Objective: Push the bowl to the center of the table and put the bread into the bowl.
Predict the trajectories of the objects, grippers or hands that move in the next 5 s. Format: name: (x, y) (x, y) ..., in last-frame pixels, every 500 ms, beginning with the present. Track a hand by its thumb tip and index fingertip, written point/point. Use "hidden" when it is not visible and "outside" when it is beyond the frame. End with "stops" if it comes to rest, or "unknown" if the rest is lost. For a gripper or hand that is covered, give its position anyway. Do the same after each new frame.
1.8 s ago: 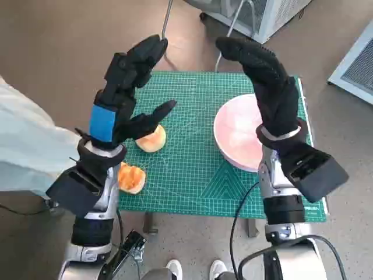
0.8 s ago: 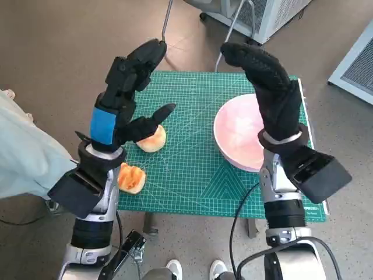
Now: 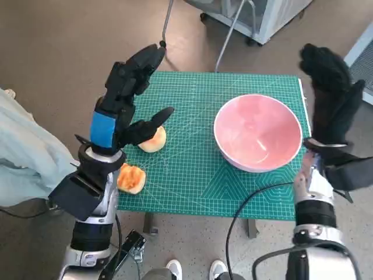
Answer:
pink bowl: (258, 133) (258, 133) (258, 133) (254, 134) (240, 134) (226, 135) (216, 134) (212, 133) stops
left robot hand: (173, 109)/(156, 45) (172, 112)/(153, 51) (171, 114)/(151, 52) (168, 117)/(147, 56) (163, 120)/(143, 60) (159, 123)/(140, 63) (156, 126)/(137, 68) (139, 132)/(124, 77) (107, 143)/(104, 90) (99, 166)/(113, 114) (103, 190)/(130, 145)
right robot hand: (363, 82)/(307, 46) (371, 90)/(330, 65) (353, 99)/(319, 87) (329, 107)/(305, 99) (318, 103)/(292, 95) (307, 99)/(279, 92) (300, 93)/(272, 86) (299, 77)/(270, 69) (309, 54)/(272, 39) (314, 61)/(242, 28) (312, 72)/(234, 36)

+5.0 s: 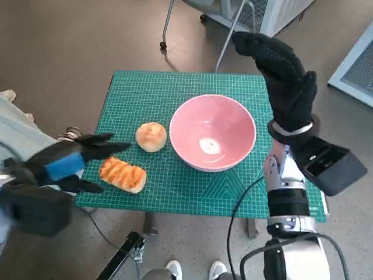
long striped bread: (121, 176) (121, 176) (121, 176) (121, 173) (119, 169) (114, 146) (133, 102) (192, 106) (194, 123) (200, 133) (207, 139)
left robot hand: (103, 190)/(130, 145) (106, 189)/(135, 150) (109, 189)/(140, 154) (110, 186)/(137, 158) (107, 182)/(132, 157) (100, 159)/(128, 133) (121, 116)/(146, 84) (179, 117)/(207, 89) (179, 130)/(209, 105) (170, 130)/(199, 98) (156, 120)/(182, 76)
right robot hand: (312, 72)/(234, 36) (312, 73)/(235, 37) (312, 74)/(235, 38) (312, 76)/(234, 40) (312, 77)/(234, 40) (315, 76)/(237, 39) (315, 76)/(237, 40) (314, 78)/(236, 41) (317, 81)/(240, 43) stops

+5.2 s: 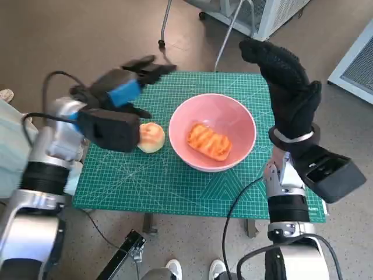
round bread bun: (150, 137) (150, 137) (150, 137) (150, 137) (150, 137) (147, 132) (141, 115) (165, 118) (190, 122) (214, 126) (231, 134)
left robot hand: (150, 116)/(175, 68) (133, 118)/(153, 70) (129, 132)/(151, 91) (136, 145)/(159, 109) (142, 150)/(165, 118) (142, 146)/(161, 118) (137, 129)/(155, 103) (158, 132)/(183, 104) (179, 135)/(210, 105) (197, 135)/(230, 100) (199, 121)/(216, 70)

